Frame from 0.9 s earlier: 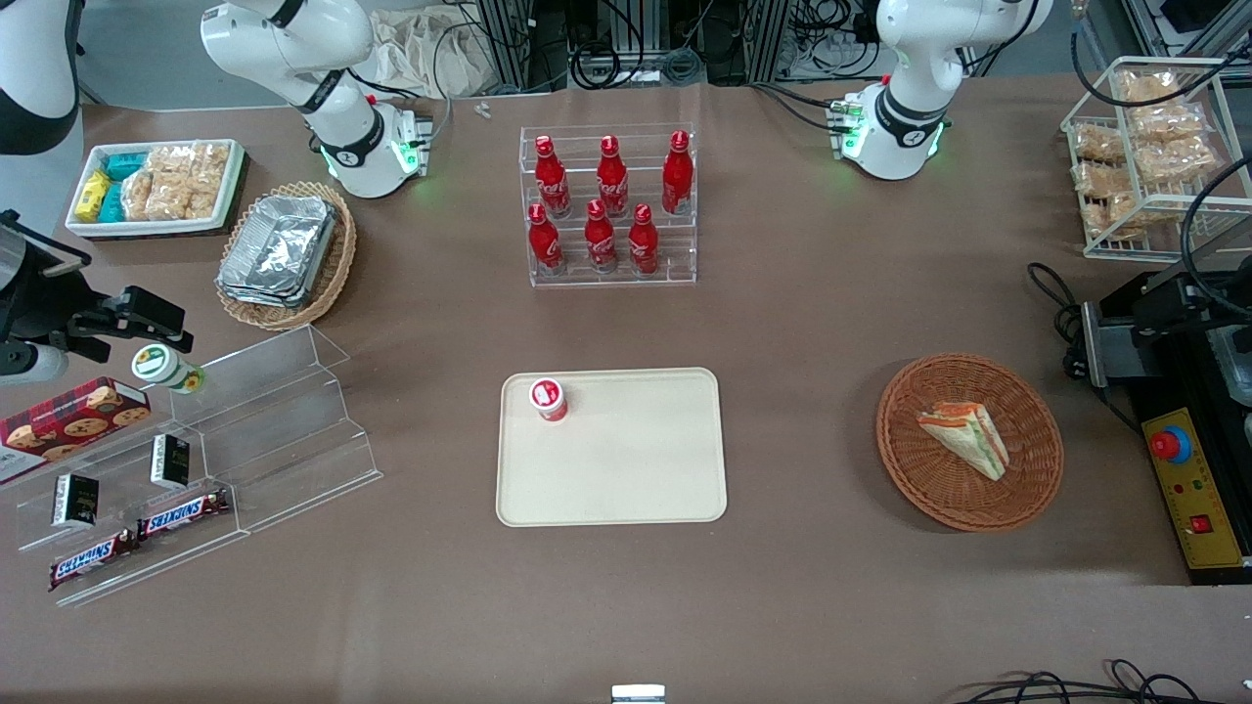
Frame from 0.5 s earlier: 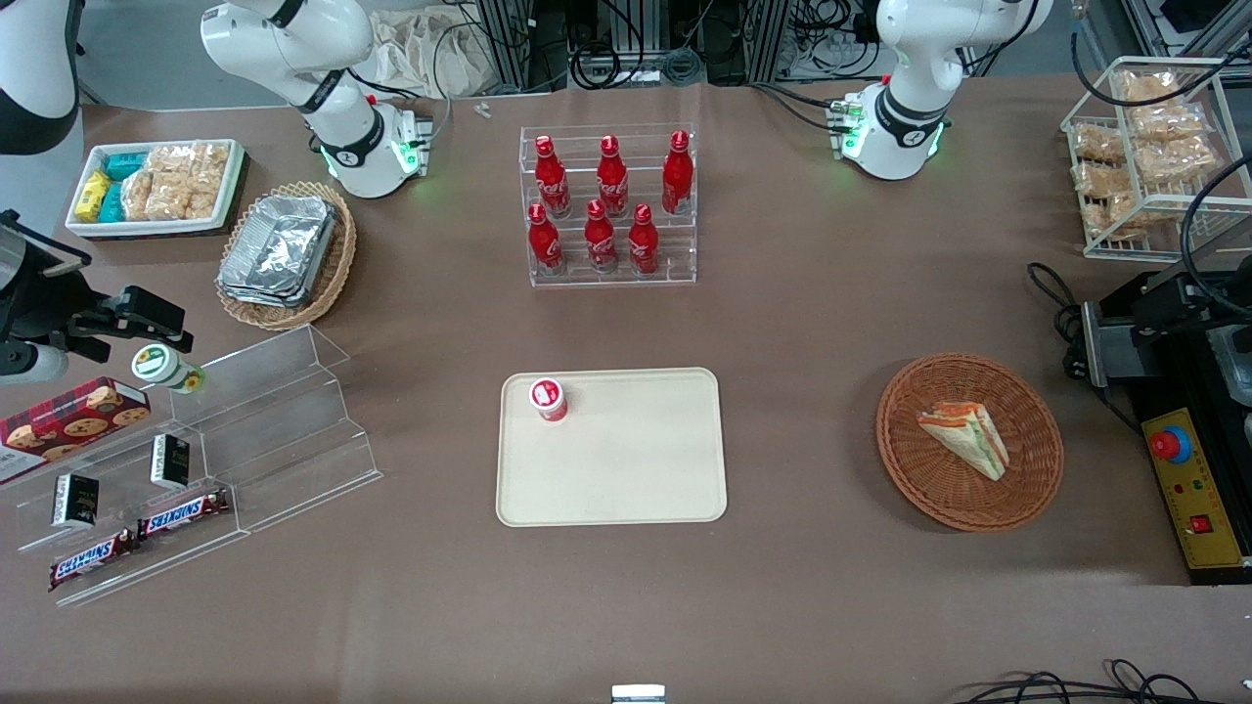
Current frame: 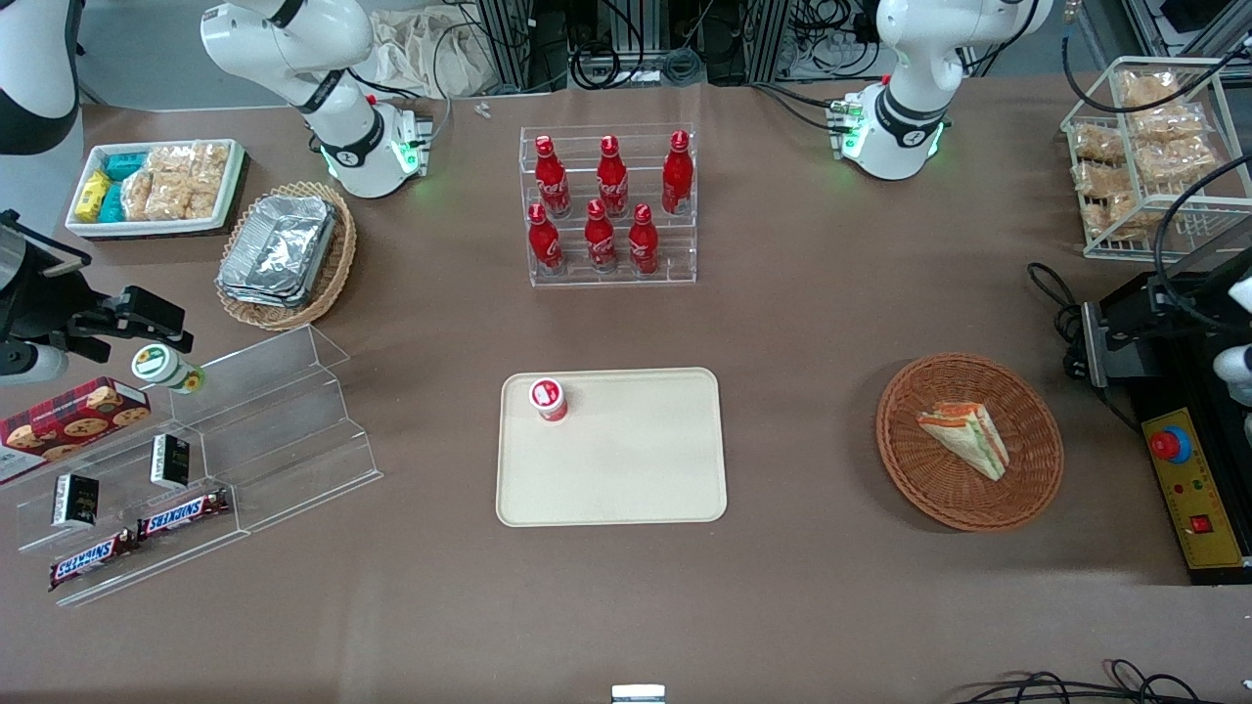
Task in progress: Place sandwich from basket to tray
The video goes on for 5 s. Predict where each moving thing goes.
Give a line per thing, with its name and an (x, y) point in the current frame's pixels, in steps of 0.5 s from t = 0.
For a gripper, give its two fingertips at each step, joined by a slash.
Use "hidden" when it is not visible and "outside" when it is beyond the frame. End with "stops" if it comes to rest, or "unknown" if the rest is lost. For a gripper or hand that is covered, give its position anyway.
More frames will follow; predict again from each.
wrapped triangular sandwich: (966, 434) (966, 434) (966, 434) (966, 434) (966, 434) (966, 432) (986, 408) (1050, 347) (990, 327) (890, 348) (800, 386)
gripper: (1107, 344)/(1195, 352) (1094, 347)/(1179, 354) (1048, 387)/(1121, 384) (1000, 427)/(1054, 406) (975, 439)/(1014, 406) (962, 444)/(992, 414) (983, 426)/(994, 414) (1071, 343)/(1079, 336) (1013, 326)/(1024, 323) (857, 335)/(869, 335) (717, 398)/(726, 399)

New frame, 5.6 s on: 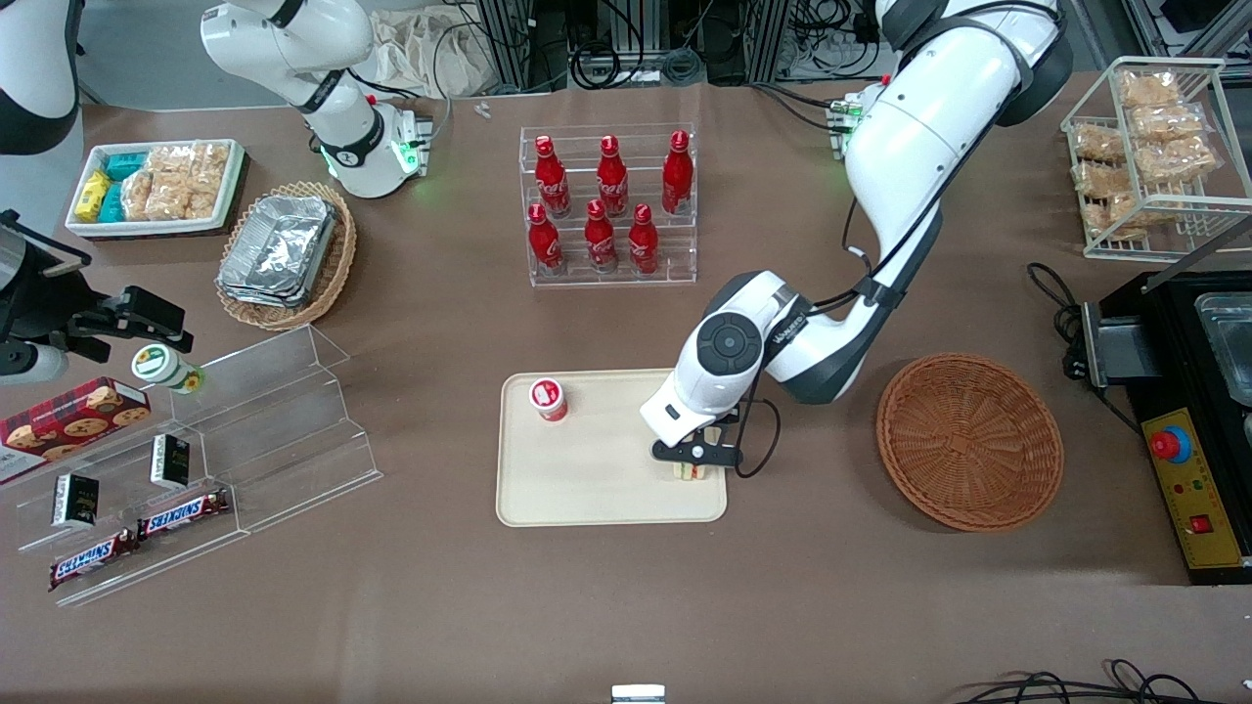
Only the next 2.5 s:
gripper: (683, 426)/(692, 426) (670, 425)/(711, 424) (770, 366)/(838, 368) (937, 316)/(1021, 319) (1011, 317)/(1098, 309) (1084, 309)/(1174, 297)

